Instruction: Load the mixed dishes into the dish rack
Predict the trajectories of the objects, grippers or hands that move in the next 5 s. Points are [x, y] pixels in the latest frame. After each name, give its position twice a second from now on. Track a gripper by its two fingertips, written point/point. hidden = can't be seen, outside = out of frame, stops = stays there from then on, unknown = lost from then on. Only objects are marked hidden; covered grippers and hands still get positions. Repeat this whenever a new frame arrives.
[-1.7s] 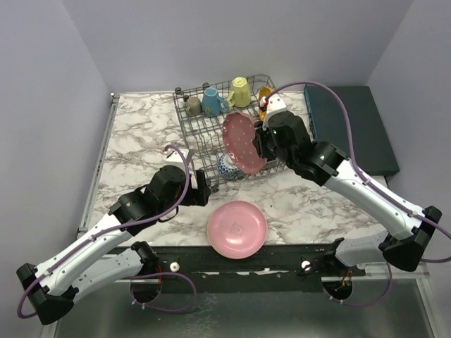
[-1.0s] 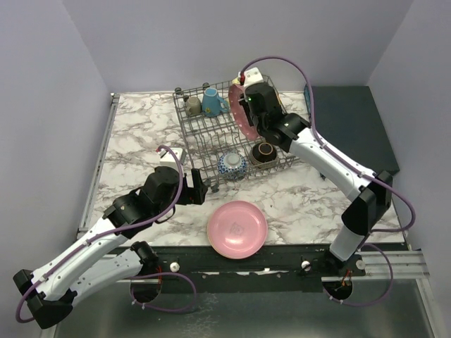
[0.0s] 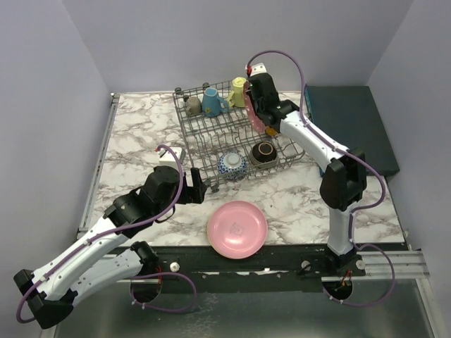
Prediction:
dark pink dotted plate: [254, 107] [252, 109] [251, 113] [251, 113] [252, 112] [250, 111] [249, 111] [249, 111] [249, 114] stops
robot's right gripper: [260, 104]/[265, 103] [258, 105]/[263, 104] [256, 110]/[261, 108] [255, 109]/[260, 108] [256, 109]/[261, 108] [254, 109]/[258, 108] [253, 110]/[257, 109] [253, 111]/[258, 110] [254, 117]/[258, 116] [253, 123]/[258, 122] [252, 124]/[259, 122]

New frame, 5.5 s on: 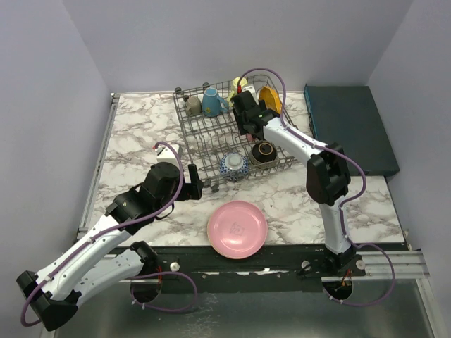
robot's left gripper: [178, 182]/[201, 183] [178, 182]/[201, 183] [179, 183]/[202, 183] [180, 184]/[203, 185] [188, 189]/[208, 189] [195, 200]/[210, 198] [196, 217]/[208, 213] [199, 222]/[210, 219] stops
robot's right gripper: [247, 128]/[263, 123] [243, 125]/[261, 121] [244, 120]/[264, 117] [252, 129]/[273, 126] [263, 147]/[282, 143] [269, 176]/[283, 173] [266, 202]/[277, 200] [263, 212]/[272, 212] [262, 219]/[269, 219] [263, 224]/[267, 223] [265, 221]/[265, 221]

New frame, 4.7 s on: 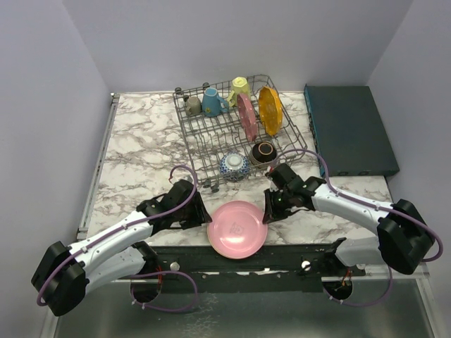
light pink plate: [237, 230] [238, 224] [238, 222] [237, 219] [236, 217] [236, 217] [236, 215] [237, 213] [238, 213] [239, 212] [240, 205]
robot's left gripper: [202, 223]/[211, 220] [202, 223]/[212, 219] [204, 223]/[214, 220] [205, 224]/[215, 220] [210, 221]/[215, 219] [212, 221]/[213, 220] [212, 219]/[213, 219] [214, 218]/[215, 218] [214, 218]/[215, 217] [215, 218]/[216, 217] [212, 219]/[220, 214]
robot's right gripper: [264, 222]/[265, 222] [265, 217]/[265, 217] [266, 216]/[266, 216] [265, 214]/[265, 214] [264, 212]/[264, 212] [264, 212]/[264, 212] [260, 209]/[266, 209] [259, 206]/[264, 207] [255, 206]/[260, 206] [257, 208]/[258, 208] [258, 201]/[260, 202]

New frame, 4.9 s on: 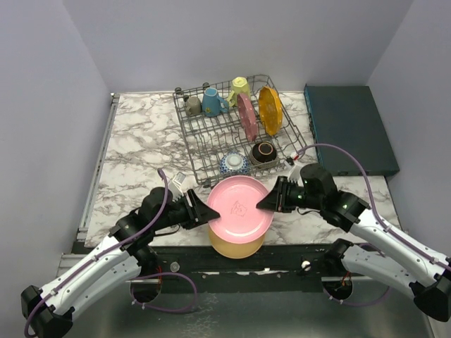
light pink plate: [240, 209] [240, 186] [240, 163] [235, 142] [232, 123] [229, 115] [228, 108] [227, 112] stops
robot's left gripper: [213, 218]/[219, 215] [205, 208]/[219, 204] [195, 195]/[214, 195] [188, 192]/[210, 194] [186, 190]/[207, 193] stops
robot's right gripper: [258, 205]/[260, 205] [260, 183]/[262, 183] [260, 159]/[262, 159] [255, 138]/[258, 138] [250, 120]/[253, 119] [243, 111]/[246, 111] [241, 104]/[244, 103] [238, 107]/[241, 106] stops

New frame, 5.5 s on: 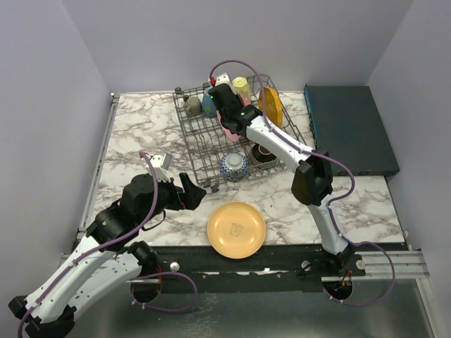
robot's left gripper: [183, 188]/[205, 190] [183, 188]/[205, 190] [182, 188]/[204, 189] [181, 187]/[204, 188] [181, 187]/[204, 188] [182, 187]/[204, 188] [182, 188]/[204, 188] [182, 188]/[205, 188] [182, 188]/[205, 188] [183, 188]/[206, 189] [191, 195]/[212, 194]
robot's right gripper: [237, 111]/[239, 110] [236, 112]/[238, 111] [231, 118]/[237, 115] [227, 124]/[239, 119] [224, 127]/[239, 121] [224, 121]/[241, 115] [227, 122]/[244, 116] [226, 120]/[244, 115] [227, 121]/[245, 116] [229, 125]/[248, 121] [244, 138]/[264, 134]

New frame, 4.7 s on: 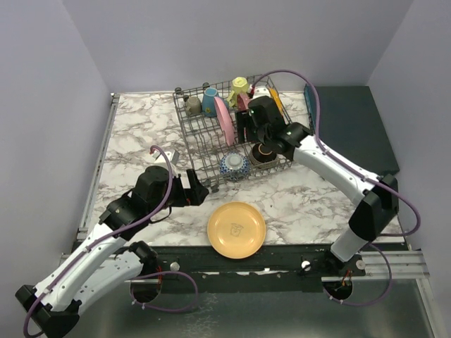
pale yellow plate: [237, 230] [237, 230] [237, 230] [237, 230] [238, 229] [239, 227] [240, 227] [244, 224] [245, 224] [246, 222] [244, 206]
robot's left gripper: [185, 190]/[208, 190] [197, 201]/[217, 199] [201, 220]/[220, 215] [201, 228]/[217, 224] [209, 229]/[213, 228] [213, 229]/[213, 229] [215, 229]/[215, 229] [219, 227]/[219, 227] [219, 228]/[219, 228] [218, 227]/[224, 226] [212, 218]/[228, 215]
robot's right gripper: [238, 133]/[257, 129] [251, 150]/[270, 146] [257, 174]/[275, 172] [261, 197]/[277, 195] [257, 212]/[273, 211] [258, 218]/[273, 218] [259, 221]/[273, 222] [260, 222]/[270, 223] [263, 220]/[265, 220] [266, 220]/[267, 220] [264, 202]/[265, 202]

